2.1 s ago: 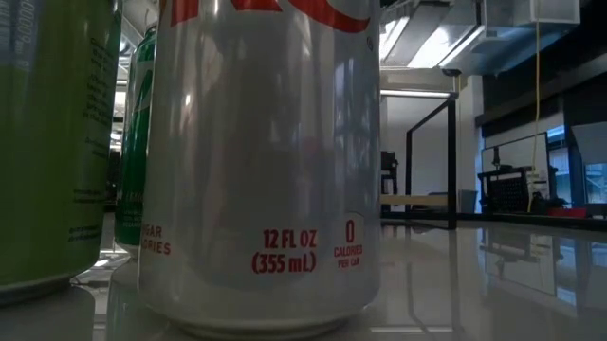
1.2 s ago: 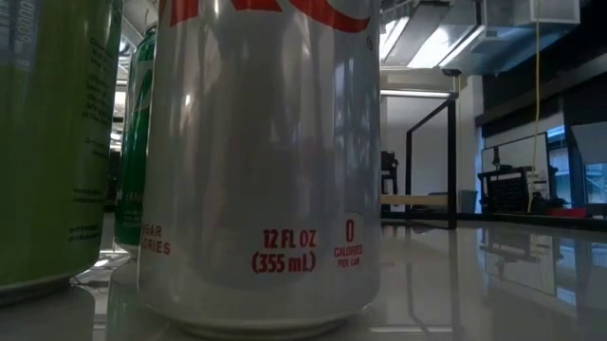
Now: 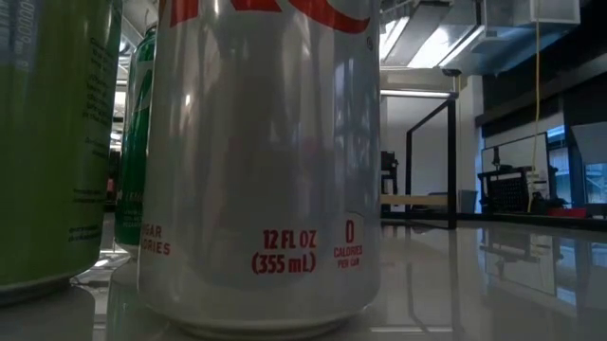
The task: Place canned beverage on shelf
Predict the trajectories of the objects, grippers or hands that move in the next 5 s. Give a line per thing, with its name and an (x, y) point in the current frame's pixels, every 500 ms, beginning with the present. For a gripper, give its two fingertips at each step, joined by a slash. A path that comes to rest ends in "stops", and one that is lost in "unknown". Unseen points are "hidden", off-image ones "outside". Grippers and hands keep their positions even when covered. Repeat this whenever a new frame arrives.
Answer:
silver Diet Coke can: hidden hidden hidden hidden hidden hidden (391, 80) (388, 111) (384, 144) (382, 148) (380, 153)
right gripper: outside outside outside outside outside outside (396, 48)/(365, 62) (395, 84)/(364, 93) (393, 122)/(362, 126) (393, 126)/(362, 130) (393, 129)/(362, 133)

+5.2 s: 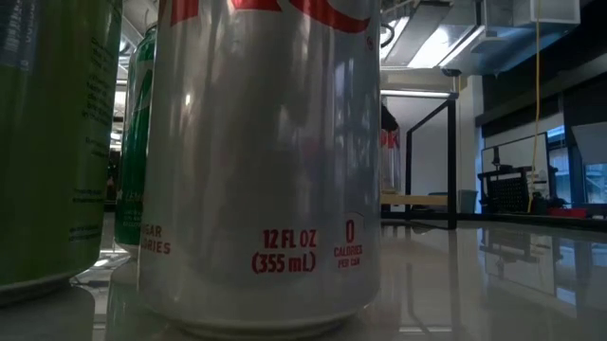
right gripper: (393, 131)/(362, 134) (394, 129)/(358, 133) (384, 89)/(346, 95) (361, 61)/(320, 69) (359, 56)/(312, 65) (368, 76)/(323, 83) (375, 108)/(333, 112) (378, 126)/(337, 129) (379, 132)/(340, 134) (381, 137)/(341, 139) (381, 139)/(343, 141)

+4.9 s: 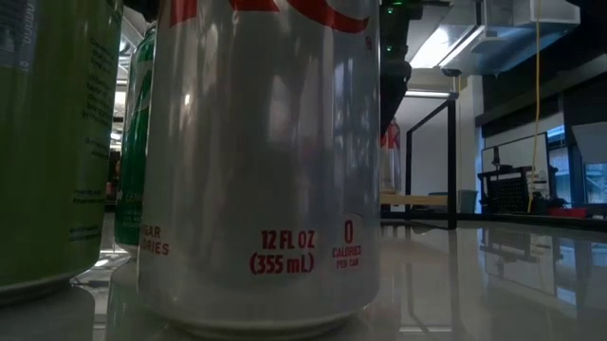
right gripper: (381, 137)/(341, 139) (382, 145)/(347, 146) (380, 150)/(349, 150) (380, 150)/(349, 150) (380, 149)/(349, 149) (380, 148)/(349, 149) (381, 146)/(349, 147) (382, 144)/(349, 146) (384, 136)/(348, 138) (377, 91)/(336, 96) (360, 52)/(313, 62)

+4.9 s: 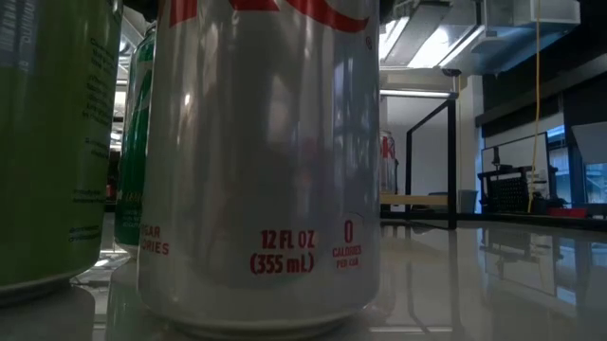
right gripper: (360, 52)/(313, 62) outside outside outside outside outside outside outside (384, 14)/(159, 5) (381, 14)/(163, 7) (377, 14)/(167, 9)

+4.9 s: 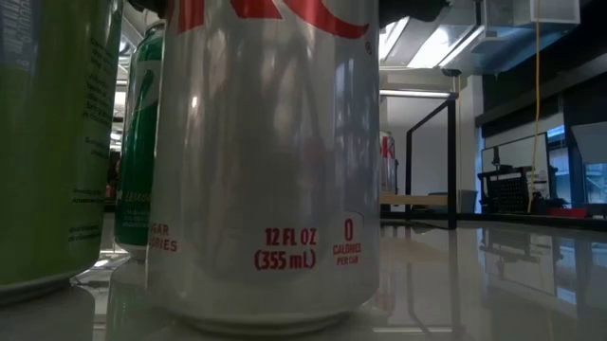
silver Diet Coke can: (267, 133) (294, 132) (378, 129) (447, 115) (485, 113) (473, 135) (439, 155) (416, 159) (417, 164) (414, 164) (407, 166)
right gripper: (377, 14)/(167, 9) (382, 11)/(208, 17) (402, 2)/(332, 41) (460, 22)/(405, 59) (503, 55)/(443, 78) (493, 89)/(439, 101) (464, 113)/(405, 118) (444, 122)/(383, 125) (451, 126)/(378, 128) (449, 126)/(376, 128) (443, 132)/(373, 133)

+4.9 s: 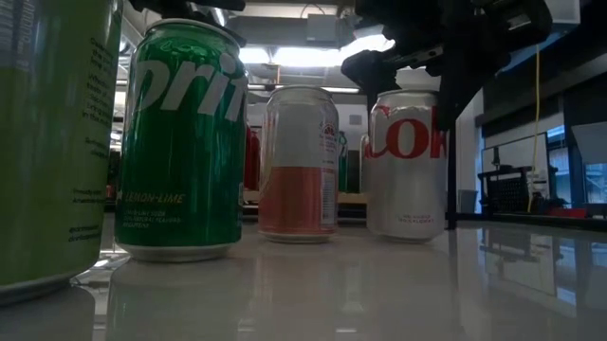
right gripper: (443, 132)/(373, 133) (442, 132)/(373, 133) (445, 130)/(370, 134) (448, 122)/(368, 132) (447, 90)/(371, 113) (446, 58)/(375, 93) (430, 35)/(386, 87) (403, 57)/(391, 94) (422, 99)/(405, 112) (417, 122)/(404, 128) (410, 125)/(402, 131)

